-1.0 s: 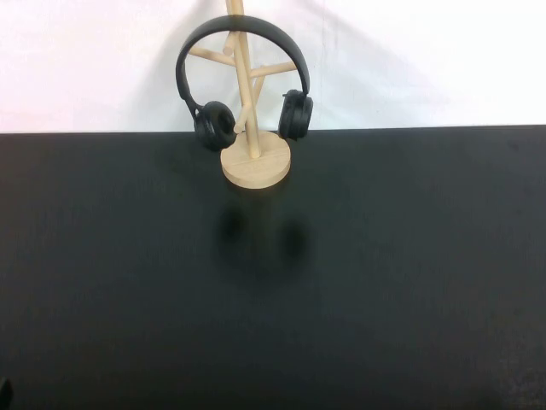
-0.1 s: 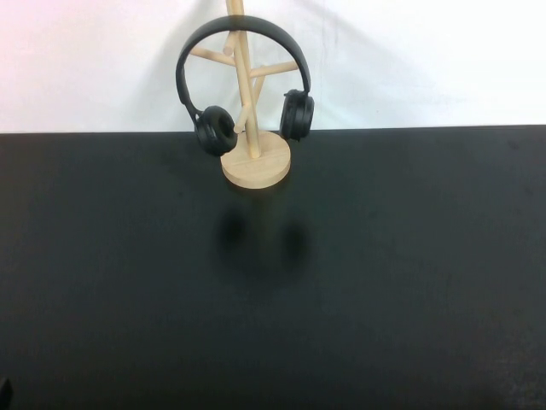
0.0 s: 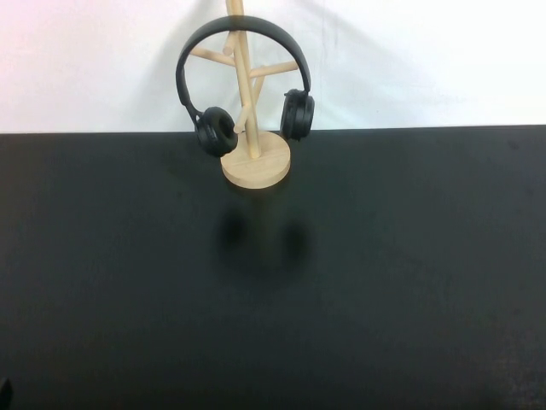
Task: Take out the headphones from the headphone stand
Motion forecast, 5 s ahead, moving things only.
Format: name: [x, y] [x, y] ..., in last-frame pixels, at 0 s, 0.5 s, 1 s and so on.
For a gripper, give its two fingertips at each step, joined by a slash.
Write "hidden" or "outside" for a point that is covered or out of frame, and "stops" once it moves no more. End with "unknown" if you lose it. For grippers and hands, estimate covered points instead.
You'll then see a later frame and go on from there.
black headphones: [245, 86] [245, 86] [245, 86] [245, 86] [245, 86] [245, 86] [245, 86] [243, 86] [235, 86] [234, 77] [252, 179]
robot's left gripper: outside [1, 380]/[1, 380] outside [41, 220]/[41, 220] [138, 60]/[147, 71] [160, 22]/[188, 58] [183, 15]/[207, 48] [194, 16]/[215, 45] [205, 31]/[208, 35] outside [178, 133]/[182, 135]

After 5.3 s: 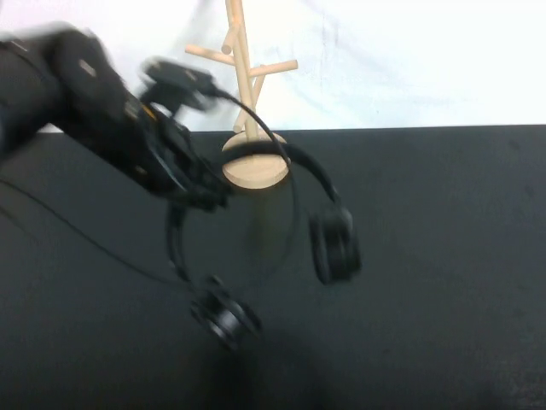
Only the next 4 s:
black headphones: [263, 240] [300, 274] [307, 271] [308, 275] stops
robot's left gripper: [206, 197]/[210, 199] [255, 239]/[258, 241] [263, 228]/[265, 230] [256, 221]/[272, 233] [259, 216]/[261, 217] [225, 168]/[225, 168] [156, 262]/[156, 262] [102, 264]/[102, 264] outside

